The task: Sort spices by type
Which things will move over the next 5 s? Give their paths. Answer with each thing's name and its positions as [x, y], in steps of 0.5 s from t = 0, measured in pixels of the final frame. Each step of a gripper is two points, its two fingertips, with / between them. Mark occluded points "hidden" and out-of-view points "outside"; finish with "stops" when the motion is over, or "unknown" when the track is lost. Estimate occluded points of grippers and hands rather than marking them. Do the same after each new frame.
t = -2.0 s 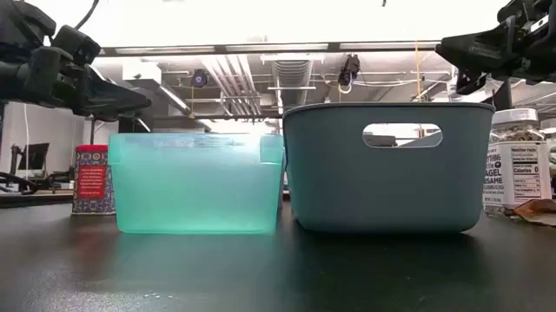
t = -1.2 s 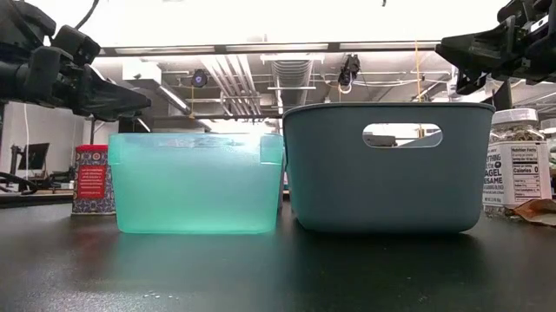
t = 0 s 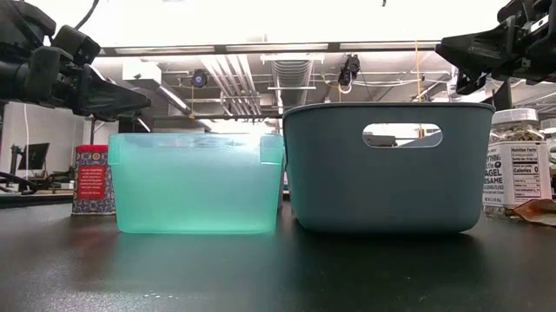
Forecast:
white-lidded bagel seasoning jar: [516, 163] [516, 163] [516, 163] [516, 163] [516, 163] [516, 163] [515, 163] [514, 163] [514, 164] [511, 160] [480, 113]
left gripper: [151, 103]/[147, 101] [150, 68]/[144, 60] [150, 38]/[144, 25] [155, 25]/[151, 10] [179, 40]/[176, 30] [197, 53]/[196, 47] [204, 52]/[204, 45] [210, 47]/[209, 41] [216, 42]/[215, 36] [222, 49]/[221, 43] [229, 52]/[228, 47]
right gripper: [435, 49]/[441, 42] [429, 42]/[435, 32] [422, 41]/[427, 31] [410, 70]/[414, 63] [431, 82]/[424, 58] [417, 76]/[418, 61] [444, 88]/[436, 79] [483, 106]/[461, 99] [523, 124]/[487, 120] [525, 129]/[491, 123] [497, 81]/[470, 78]

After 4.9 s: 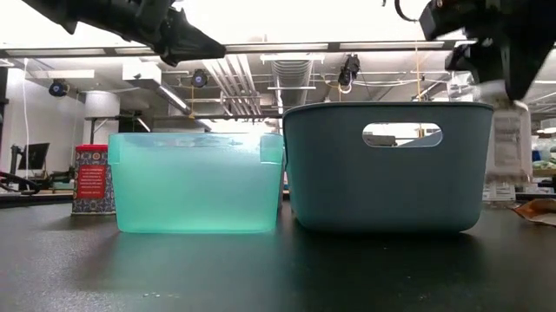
white-lidded bagel seasoning jar: [501, 133] [397, 29] [308, 32] [255, 74] [245, 120] [247, 146] [248, 151] [249, 152] [249, 156] [249, 161] [249, 162]
left gripper: [226, 54]/[224, 49] [242, 46]/[242, 42] [215, 4]/[214, 0] [198, 0]/[195, 0] [191, 0]/[188, 0] [189, 0]/[187, 0] [189, 0]/[187, 0] [189, 0]/[187, 0] [188, 0]/[185, 0] [187, 0]/[184, 0] [178, 4]/[177, 0]
right gripper: [514, 101]/[485, 97] [430, 2]/[412, 0] [338, 14]/[327, 0] [269, 41]/[280, 47] [253, 91]/[264, 90] [252, 118]/[261, 112] [251, 124]/[261, 116] [252, 121]/[262, 114] [259, 112]/[269, 102] [265, 102]/[277, 91] [296, 75]/[304, 63]

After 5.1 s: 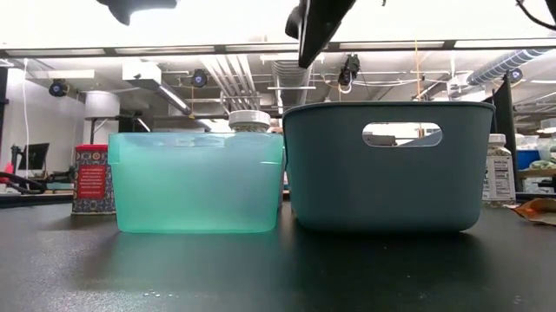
left gripper: [176, 5]/[175, 0] [165, 0]/[163, 0] [165, 0]/[163, 0] [165, 0]/[163, 0] [165, 0]/[163, 0] [165, 0]/[163, 0] [165, 0]/[163, 0] [166, 0]/[164, 0] [172, 2]/[171, 1] [183, 22]/[184, 14] [165, 58]/[170, 51]
right gripper: [303, 68]/[311, 57] [263, 97]/[260, 90] [250, 110]/[246, 104] [248, 113]/[243, 107] [240, 117]/[236, 111] [243, 131]/[240, 126] [252, 138]/[250, 133] [271, 126]/[268, 121] [323, 92]/[319, 86] [378, 69]/[375, 64] [394, 79]/[391, 74]

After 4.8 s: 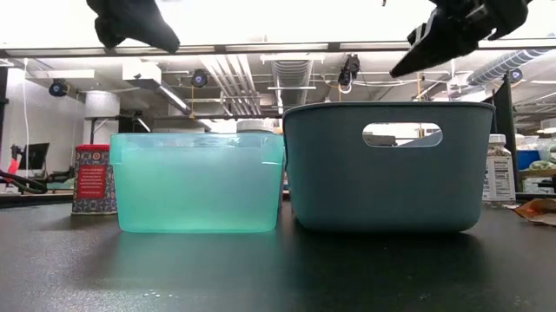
left gripper: [175, 53]/[179, 44] [149, 67]/[156, 61] [143, 90]/[154, 85] [133, 125]/[146, 115] [130, 151]/[143, 140] [130, 156]/[144, 146] [130, 154]/[142, 144] [135, 140]/[149, 133] [138, 145]/[152, 138] [136, 166]/[150, 156] [139, 167]/[151, 159]
right gripper: [393, 77]/[389, 73] [396, 81]/[393, 75] [397, 89]/[394, 85] [398, 95]/[395, 90] [400, 98]/[396, 93] stops

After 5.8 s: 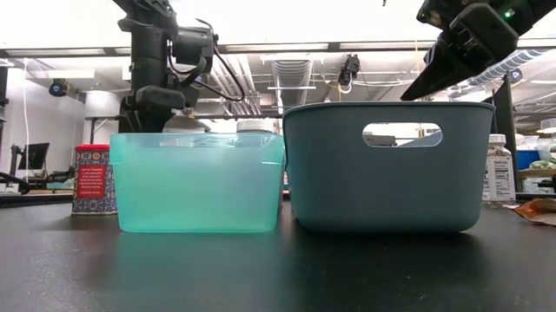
orange spice bottle: hidden hidden [231, 70] [232, 93] [233, 115] [234, 138] hidden hidden hidden hidden hidden
left gripper: [144, 168]/[153, 162] [184, 110]/[191, 104] [223, 52]/[228, 47] [226, 74]/[232, 70] [230, 97]/[235, 92] [233, 119]/[239, 115] [235, 131]/[241, 127] [230, 136]/[236, 132] [227, 140]/[233, 135] [228, 143]/[234, 138] [228, 150]/[234, 145]
right gripper: [403, 102]/[400, 98] [403, 102]/[400, 98] [403, 102]/[400, 98] [406, 103]/[403, 99] [409, 105]/[406, 100] [412, 106]/[409, 101] [415, 113]/[413, 108] [419, 118]/[416, 113] stops

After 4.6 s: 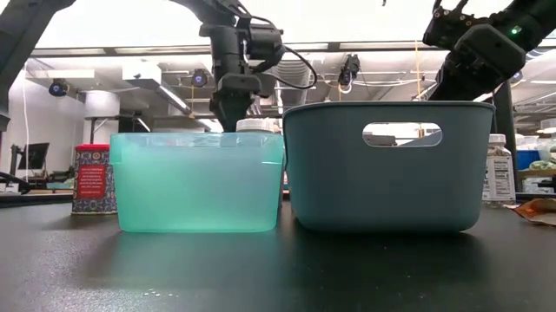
left gripper: [228, 144]/[235, 139] [228, 151]/[234, 145] [228, 153]/[234, 148] [227, 154]/[234, 148] [225, 154]/[236, 147] [230, 144]/[240, 137] [236, 124]/[244, 119] [221, 92]/[228, 84] [205, 60]/[212, 50] [199, 48]/[205, 36] [198, 49]/[204, 36]
right gripper: [420, 120]/[418, 114] [420, 120]/[418, 114] [420, 120]/[418, 114] [420, 120]/[418, 115] [420, 120]/[417, 115] [419, 120]/[417, 115] [419, 120]/[416, 115] [406, 101]/[403, 95] [393, 81]/[391, 75] [392, 86]/[390, 79] [399, 107]/[396, 100]

